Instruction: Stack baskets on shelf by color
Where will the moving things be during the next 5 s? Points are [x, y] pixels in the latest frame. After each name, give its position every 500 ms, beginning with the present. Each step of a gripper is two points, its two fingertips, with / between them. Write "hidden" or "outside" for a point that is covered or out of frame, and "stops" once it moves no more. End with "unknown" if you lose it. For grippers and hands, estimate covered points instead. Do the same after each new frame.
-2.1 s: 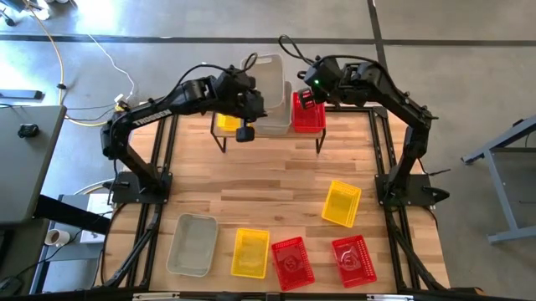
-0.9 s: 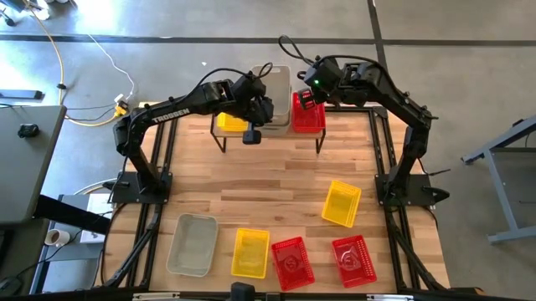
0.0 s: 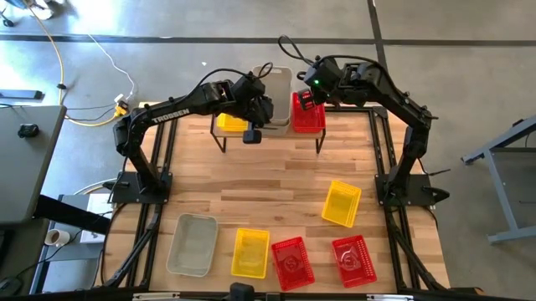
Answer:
robot's left gripper: [270, 118]/[270, 122] [271, 121]/[271, 124] [273, 116]/[272, 122] [273, 116]/[273, 122] [273, 120]/[273, 120] [276, 117]/[276, 117] [276, 117]/[276, 117] [277, 119]/[277, 119] [276, 116]/[276, 116] [276, 114]/[276, 117] [277, 109]/[277, 115]

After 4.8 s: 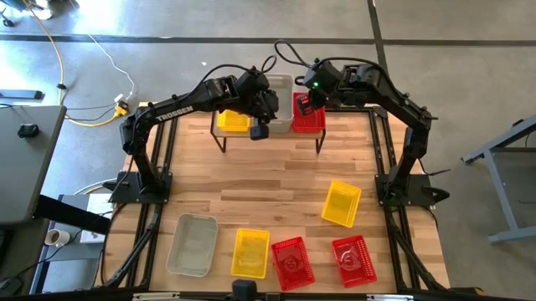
red plastic basket: [292, 263] [292, 263] [292, 263] [292, 263] [292, 263] [292, 263] [292, 263] [292, 263] [293, 263] [301, 261] [295, 236]
robot's left gripper: [276, 112]/[276, 118] [273, 100]/[274, 107] [255, 107]/[256, 114] [231, 129]/[232, 135] [219, 149]/[219, 156] [219, 152]/[219, 159] stops
robot's right gripper: [313, 97]/[318, 94] [311, 101]/[316, 98] [301, 125]/[305, 122] [289, 165]/[292, 160] [277, 219]/[280, 207] [285, 263]/[286, 252] [296, 297]/[294, 285] [298, 292]/[296, 281] [298, 286]/[298, 281] [302, 286]/[302, 286] [292, 264]/[292, 264]

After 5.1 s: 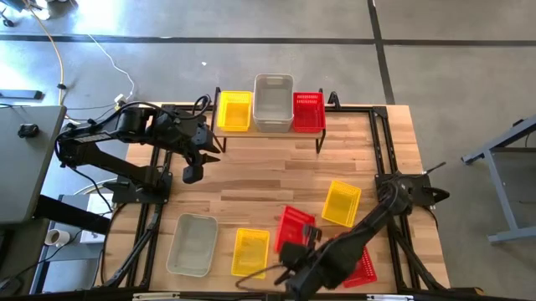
red plastic basket: [294, 232] [295, 166] [298, 130] [303, 118] [308, 105] [307, 108] stops
robot's left gripper: [220, 153]/[220, 160] [220, 153]/[220, 160] [218, 154]/[218, 161] [218, 152]/[218, 158] [218, 145]/[218, 151] [217, 143]/[218, 149] [218, 143]/[219, 149] [218, 143]/[219, 149] [218, 143]/[219, 149] [220, 144]/[221, 150] [218, 154]/[221, 162]
robot's right gripper: [291, 257]/[291, 257] [289, 194]/[289, 194] [301, 127]/[301, 127] [310, 103]/[310, 103] [313, 121]/[313, 121] [312, 126]/[312, 126] [311, 124]/[311, 124] [312, 125]/[312, 125] [312, 125]/[313, 120] [306, 121]/[308, 115] [298, 132]/[301, 126]

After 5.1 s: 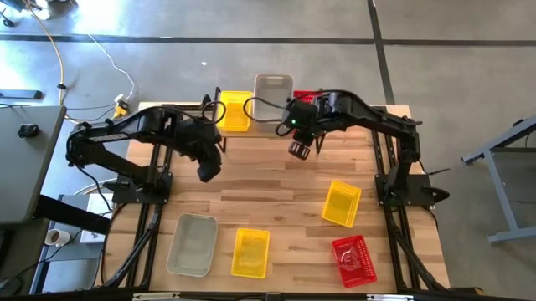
yellow plastic basket: [250, 253] [250, 253] [250, 253] [250, 253] [250, 253] [250, 252] [246, 254] [247, 254] [248, 244] [242, 211] [234, 172]
robot's left gripper: [217, 157]/[221, 164] [221, 182]/[226, 187] [228, 208]/[234, 212] [231, 225]/[238, 228] [232, 232]/[239, 236] [233, 235]/[239, 238] [237, 234]/[238, 234] [241, 232]/[241, 232] [242, 223]/[242, 223] [236, 193]/[236, 193] [225, 152]/[225, 152]
robot's right gripper: [297, 136]/[300, 130] [296, 150]/[297, 143] stops

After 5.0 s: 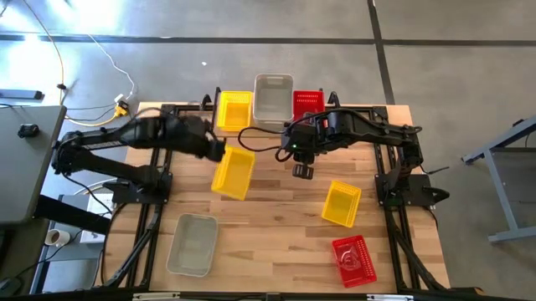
yellow plastic basket: [234, 172] [233, 134] [229, 106] [232, 101] [234, 102] [233, 105] [234, 106] stops
robot's left gripper: [225, 152]/[225, 152] [221, 115]/[221, 115] [216, 86]/[216, 86] [218, 84]/[219, 84] [220, 89]/[220, 89] [220, 92]/[220, 92] [220, 92]/[221, 92] [219, 91]/[222, 90] [220, 77]/[223, 78] [221, 90]/[223, 93] [222, 99]/[224, 102]
robot's right gripper: [295, 153]/[297, 146] [295, 146]/[298, 139] [299, 130]/[302, 124] [303, 116]/[305, 111] [303, 114]/[305, 109] [302, 114]/[305, 108] [302, 114]/[305, 108] [302, 114]/[305, 108] [300, 130]/[302, 124] [302, 162]/[305, 157] [318, 204]/[319, 197]

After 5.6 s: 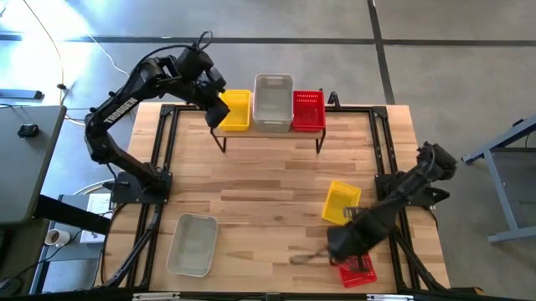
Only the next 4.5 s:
red plastic basket: [353, 261] [353, 261] [353, 261] [354, 260] [349, 267] [325, 244] [300, 210] [296, 169] [307, 122] [315, 99]
robot's left gripper: [228, 109]/[230, 112] [235, 132]/[237, 136] [236, 145]/[238, 149] [236, 151]/[238, 154] [236, 142]/[238, 145] [233, 127]/[236, 134] [226, 107]/[229, 114] [217, 93]/[221, 99] stops
robot's right gripper: [352, 248]/[351, 241] [364, 277]/[362, 270] [364, 288]/[362, 280] [362, 285]/[360, 279] [358, 291]/[358, 291] [330, 271]/[330, 271] [301, 226]/[301, 226] [293, 186]/[293, 186] [305, 145]/[305, 145] [317, 120]/[317, 120]

